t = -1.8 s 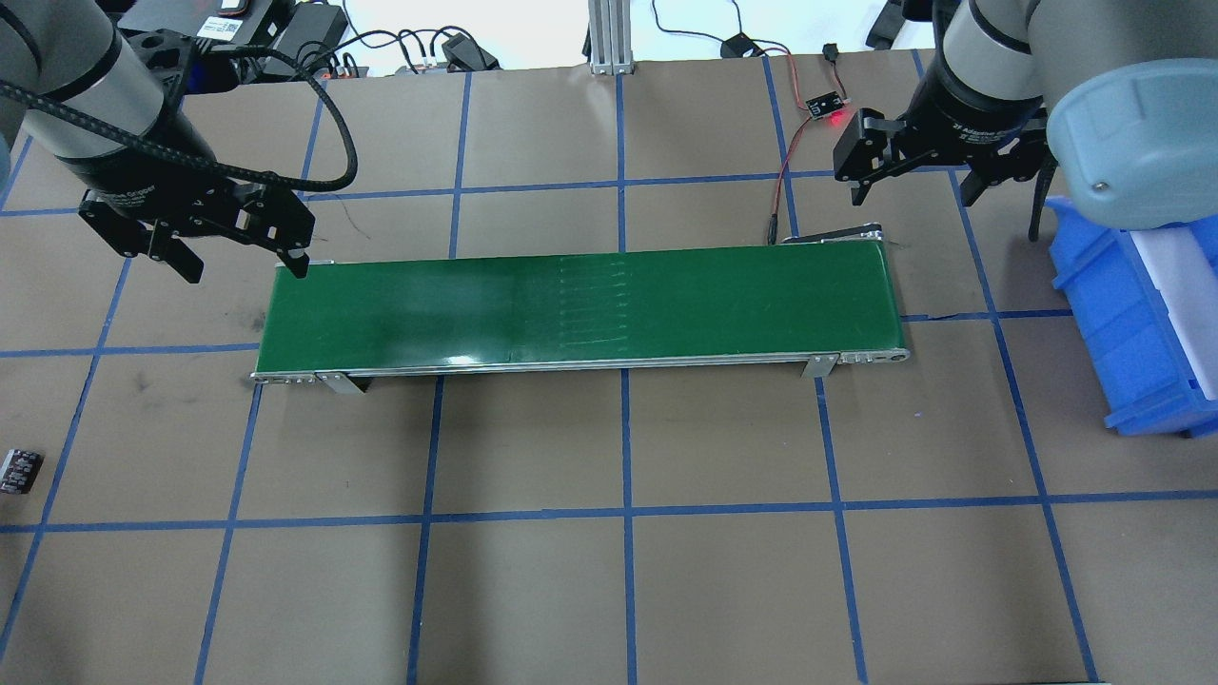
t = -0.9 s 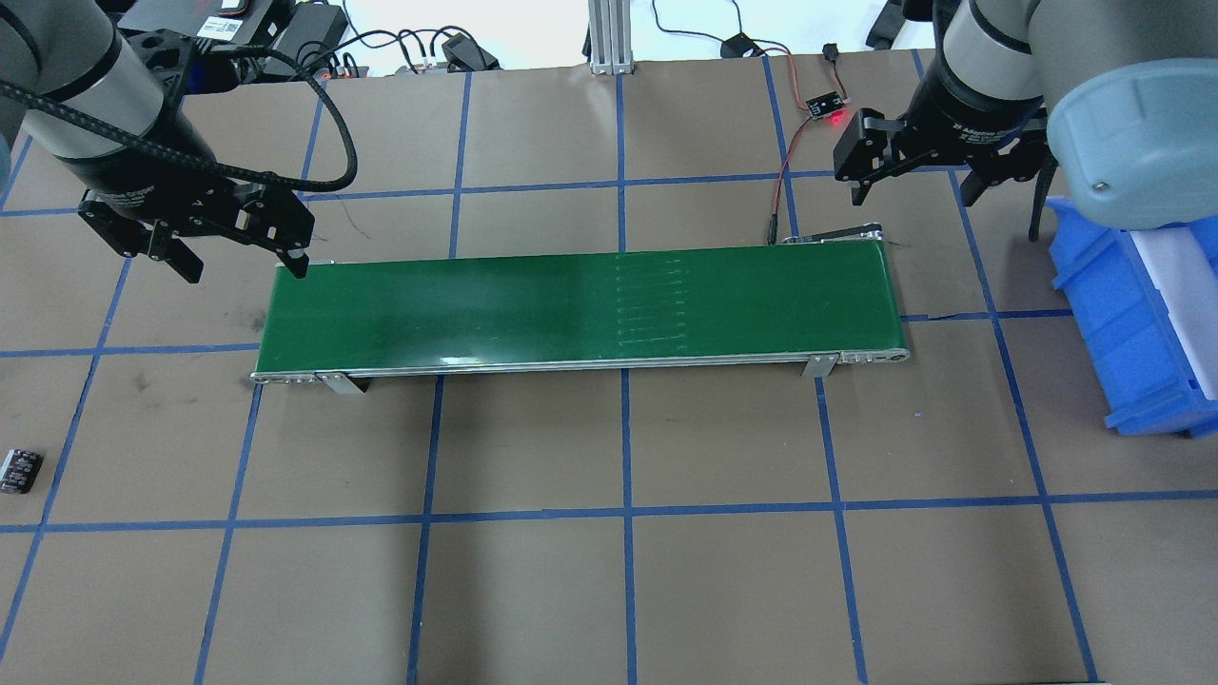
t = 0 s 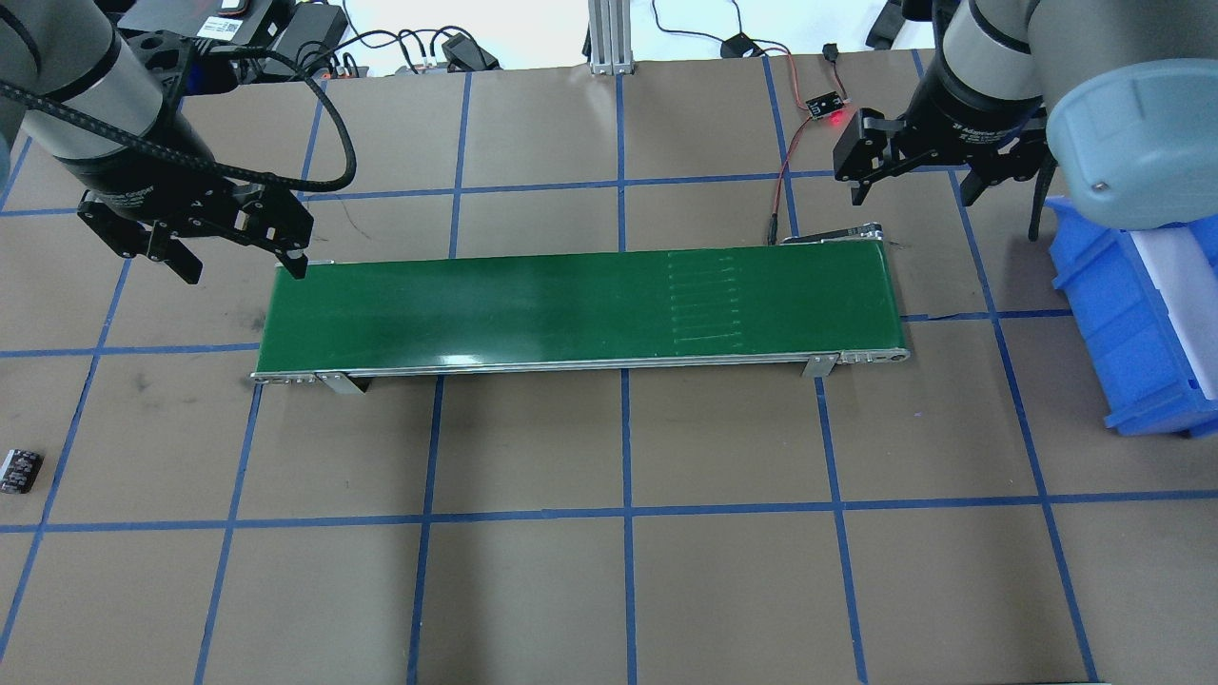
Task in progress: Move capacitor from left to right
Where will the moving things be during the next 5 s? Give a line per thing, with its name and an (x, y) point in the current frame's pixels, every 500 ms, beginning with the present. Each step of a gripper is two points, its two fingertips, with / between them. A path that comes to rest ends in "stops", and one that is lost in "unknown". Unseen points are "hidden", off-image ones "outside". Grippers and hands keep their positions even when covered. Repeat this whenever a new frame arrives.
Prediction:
robot's left gripper: (201, 276)/(299, 270) (204, 282)/(302, 276) (202, 282)/(299, 276) (179, 285)/(276, 274) (176, 283)/(273, 273) (85, 324)/(180, 297) outside/(80, 339) outside/(24, 342) outside/(19, 381) outside/(7, 417) outside

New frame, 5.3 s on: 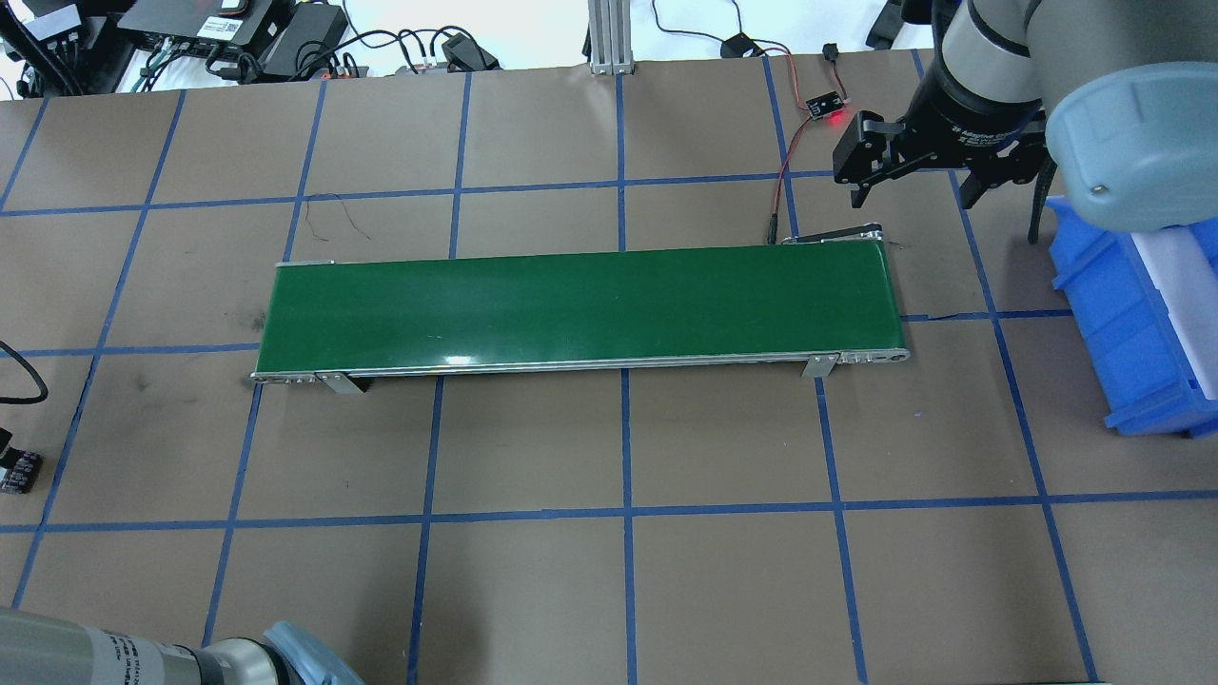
black cylindrical capacitor: (19, 470) (19, 470) (19, 470) (19, 470) (19, 470) (19, 470) (10, 468) (14, 444) (33, 410) (165, 364) (262, 341)
robot's left gripper: outside/(6, 461) outside/(30, 463) outside/(34, 467) outside/(36, 476) outside/(30, 481) outside/(28, 478) outside/(18, 478) outside (13, 416)/(44, 415) (149, 372)/(180, 366) (247, 348)/(276, 341)

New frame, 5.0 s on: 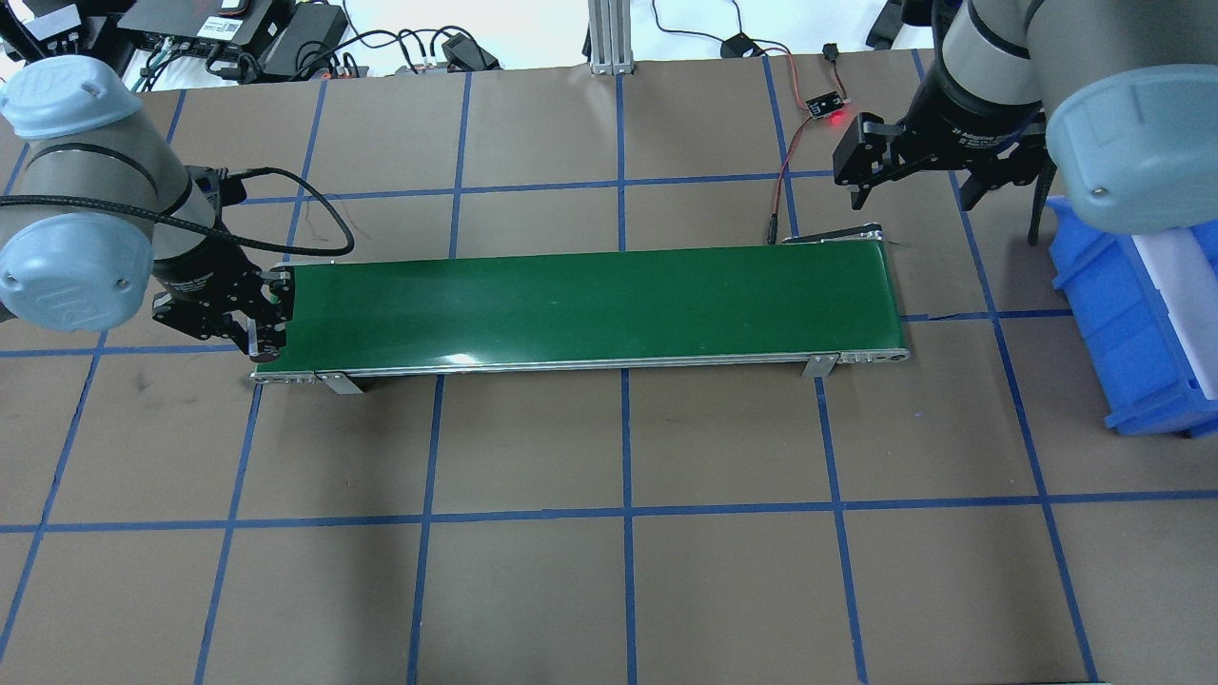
black cylindrical capacitor: (265, 341) (322, 326) (354, 307) (363, 303) (377, 304) (421, 300) (446, 299) (477, 297) (508, 296) (541, 294) (574, 292)
robot's left gripper: (249, 348)/(278, 341) (310, 334)/(338, 330) (343, 307)/(369, 307) (347, 305)/(372, 307) (321, 310)/(381, 315) (244, 169)/(329, 175) (220, 158)/(310, 165) (238, 166)/(325, 170) (280, 191)/(362, 190) (278, 232)/(363, 229) (278, 239)/(363, 235)
robot's right gripper: (860, 199)/(961, 201) (860, 199)/(961, 201) (860, 200)/(961, 201) (861, 200)/(961, 202) (861, 200)/(961, 202) (860, 200)/(961, 201) (849, 211)/(945, 208) (827, 229)/(916, 223) (815, 253)/(900, 248) (776, 263)/(852, 261) (754, 257)/(826, 259)

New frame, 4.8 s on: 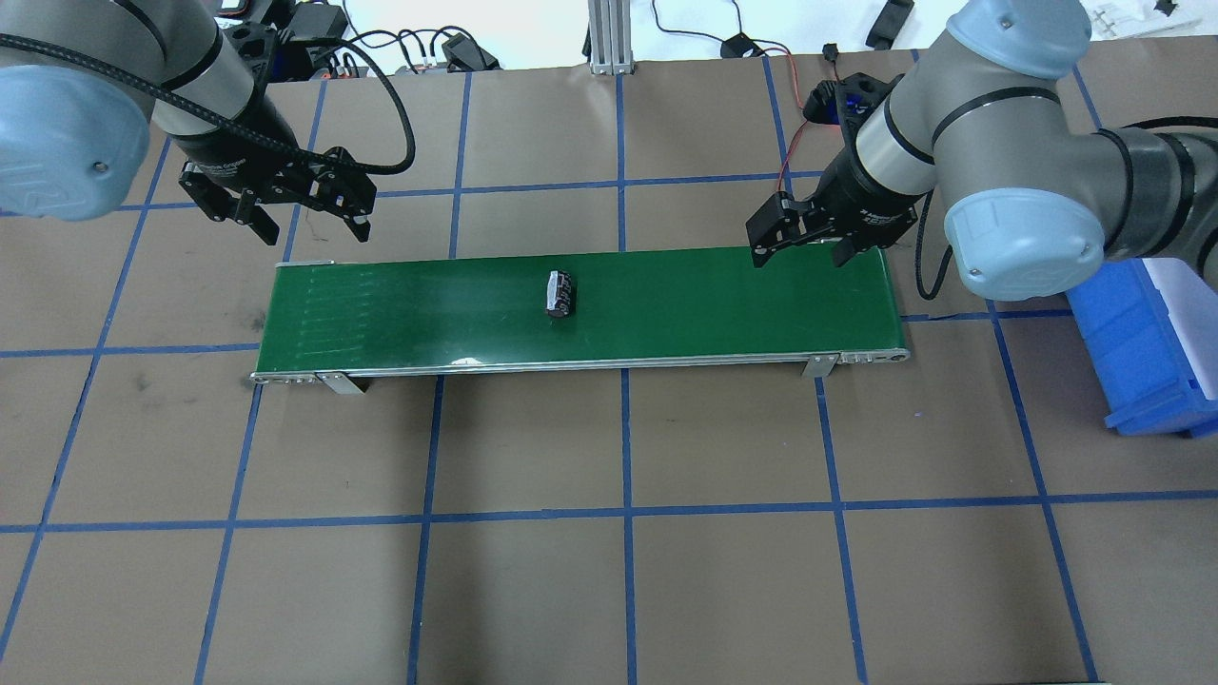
black cylindrical capacitor: (560, 293) (591, 291) (622, 290) (652, 289) (683, 288) (713, 287) (743, 286) (770, 284) (803, 284) (832, 265) (862, 244)
robot's right gripper: (760, 258)/(834, 258) (751, 259)/(822, 262) (742, 270)/(810, 275) (762, 278)/(831, 280) (774, 283)/(840, 287) (773, 285)/(837, 291) (771, 274)/(835, 280) (766, 265)/(829, 272) (768, 267)/(826, 276) (784, 296)/(810, 300) (823, 260)/(848, 262)

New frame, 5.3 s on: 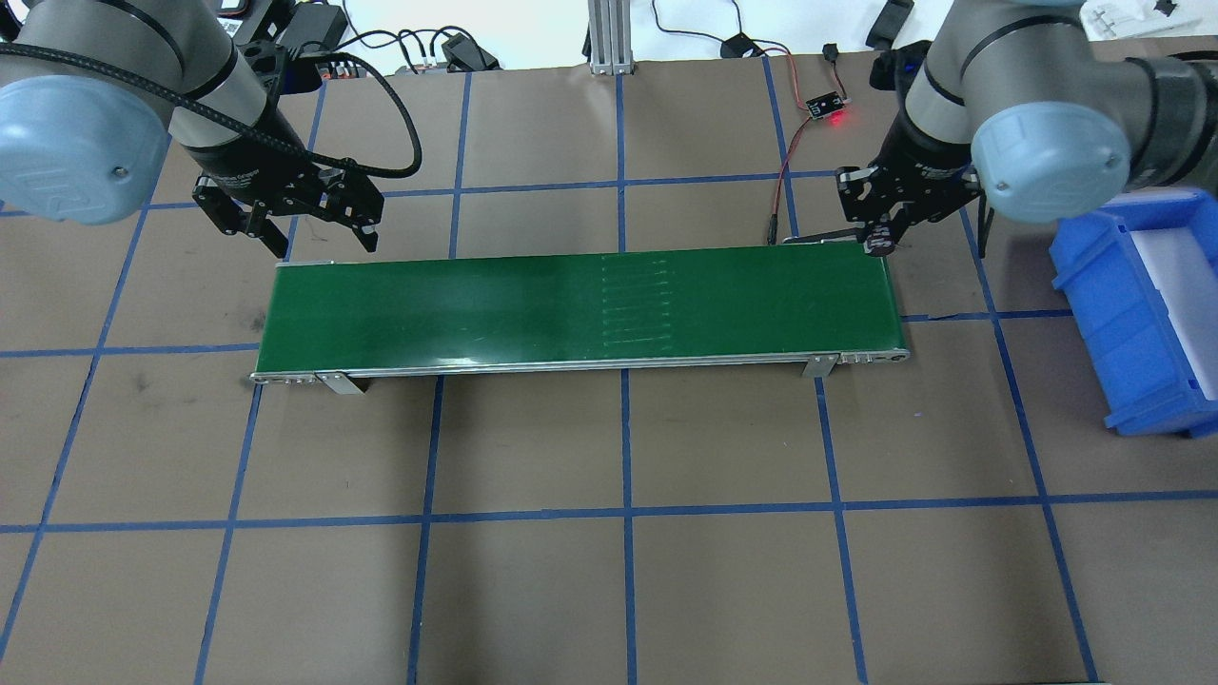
black cylindrical capacitor: (877, 234) (1001, 215) hidden hidden (1208, 285) (1180, 305) (1174, 308) (1157, 291) (1147, 277) stops
robot's right gripper: (866, 233)/(895, 234) (1046, 213)/(1080, 210) outside outside (1208, 293)/outside (1163, 307)/(1187, 306) (1161, 310)/(1185, 310) (1148, 279)/(1178, 278) (1160, 257)/(1216, 254) outside (1199, 181)/outside

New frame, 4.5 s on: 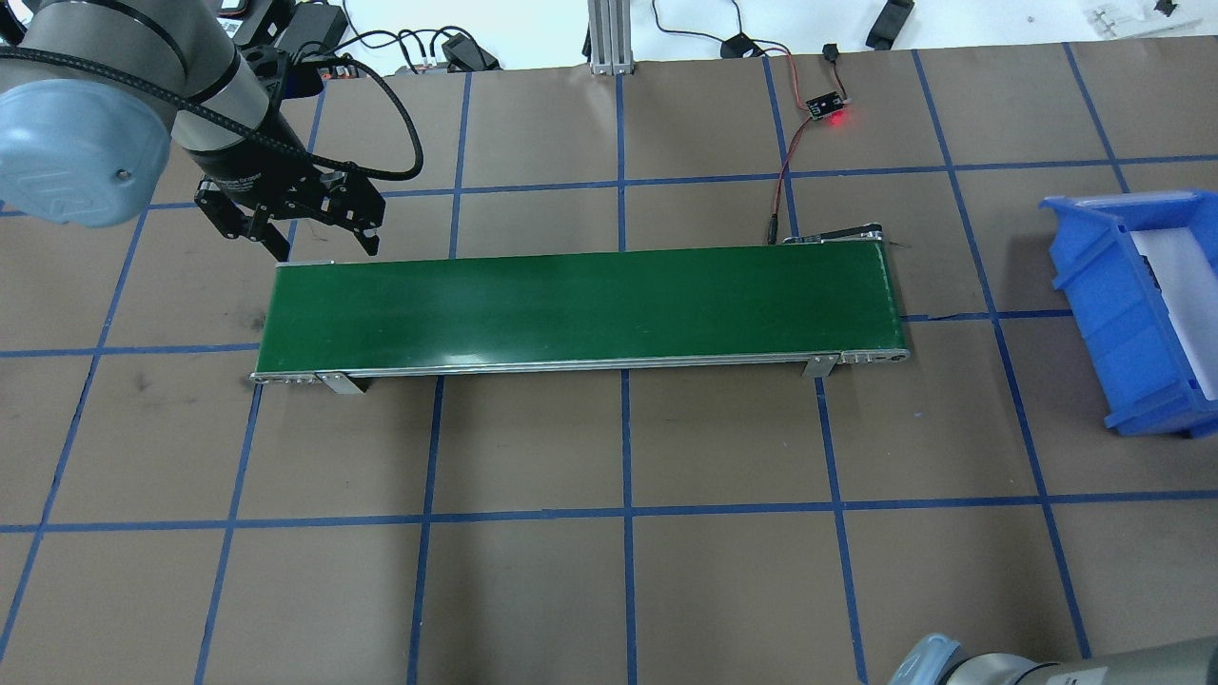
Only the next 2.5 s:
robot's right gripper: outside (1192, 179)/outside (1011, 158)/(1111, 160) (919, 167)/(1017, 171) (859, 191)/(957, 191) (849, 199)/(948, 198)

